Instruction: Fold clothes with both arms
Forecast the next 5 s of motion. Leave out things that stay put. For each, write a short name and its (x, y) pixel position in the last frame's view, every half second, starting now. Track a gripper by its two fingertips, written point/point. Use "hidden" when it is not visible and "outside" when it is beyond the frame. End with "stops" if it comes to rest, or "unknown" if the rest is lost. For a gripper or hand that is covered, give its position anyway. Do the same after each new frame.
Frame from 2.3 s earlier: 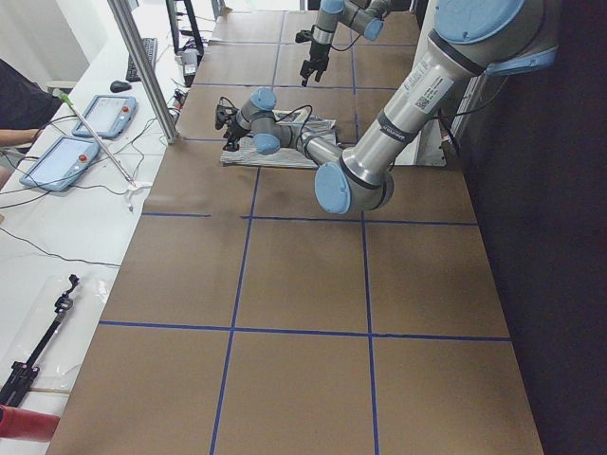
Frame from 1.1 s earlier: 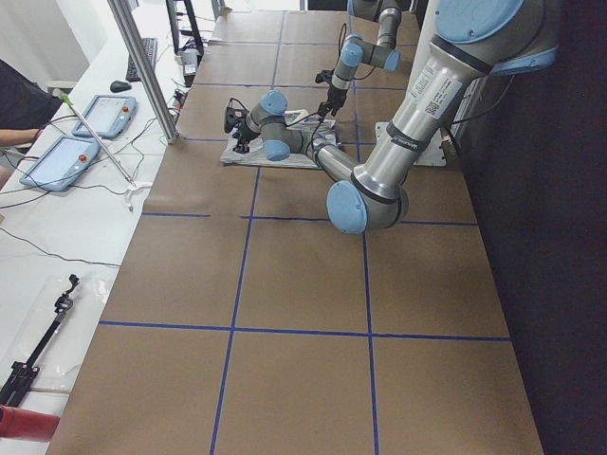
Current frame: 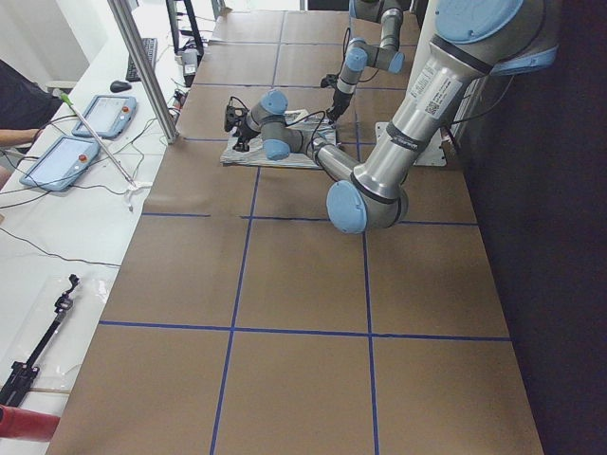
robot's left gripper: (236, 149)/(236, 137) (238, 147)/(238, 135) (295, 149)/(292, 137) (328, 167)/(324, 156) (335, 170)/(331, 160) (337, 167)/(336, 162) (337, 158)/(337, 158) (341, 138)/(341, 138) (328, 124)/(327, 123) (281, 133)/(281, 133) (252, 145)/(252, 144)
robot's right gripper: (332, 126)/(335, 124) (332, 124)/(333, 124) (333, 120)/(333, 120) (333, 119)/(334, 119) (333, 119)/(334, 119) (333, 119)/(333, 118) (333, 118)/(334, 118) (344, 107)/(345, 107) (322, 92)/(322, 92) (281, 98)/(281, 98) (255, 111)/(256, 110)

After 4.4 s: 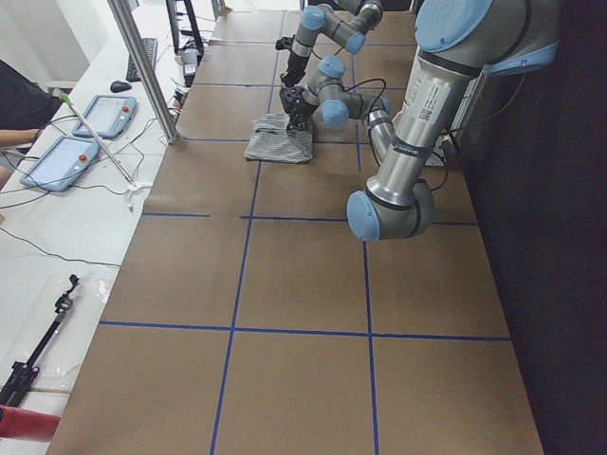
striped shirt: (283, 136) (277, 135) (272, 135) stops
robot's left gripper: (288, 130)/(288, 130) (259, 143)/(259, 142) (228, 150)/(229, 143) (232, 153)/(234, 137) (214, 179)/(223, 163) (177, 244)/(197, 227) (174, 307)/(202, 279) (222, 305)/(241, 272) (253, 329)/(268, 295) (251, 334)/(268, 300) (256, 334)/(271, 300)
robot's right gripper: (287, 96)/(288, 96) (260, 109)/(260, 109) (239, 111)/(245, 107) (229, 97)/(241, 90) (237, 62)/(245, 55) (253, 18)/(255, 10) (278, 1)/outside (285, 1)/outside (288, 5)/outside (290, 9)/(289, 3) (292, 11)/(291, 5)

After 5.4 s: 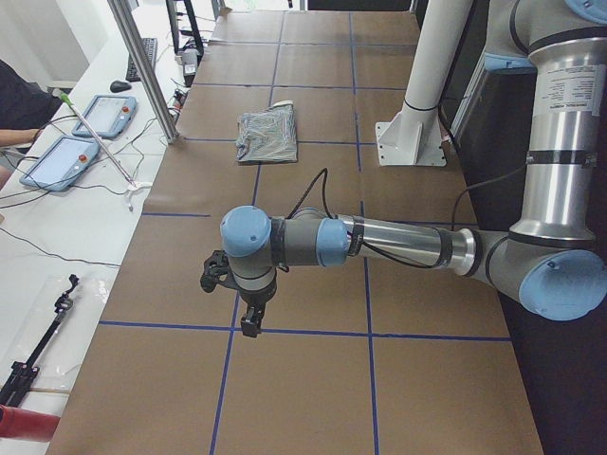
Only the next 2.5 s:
robot's left gripper: (257, 330)/(269, 295) (257, 329)/(268, 294) (259, 322)/(270, 287) (262, 319)/(273, 284) (261, 317)/(272, 283) (257, 309)/(269, 275)

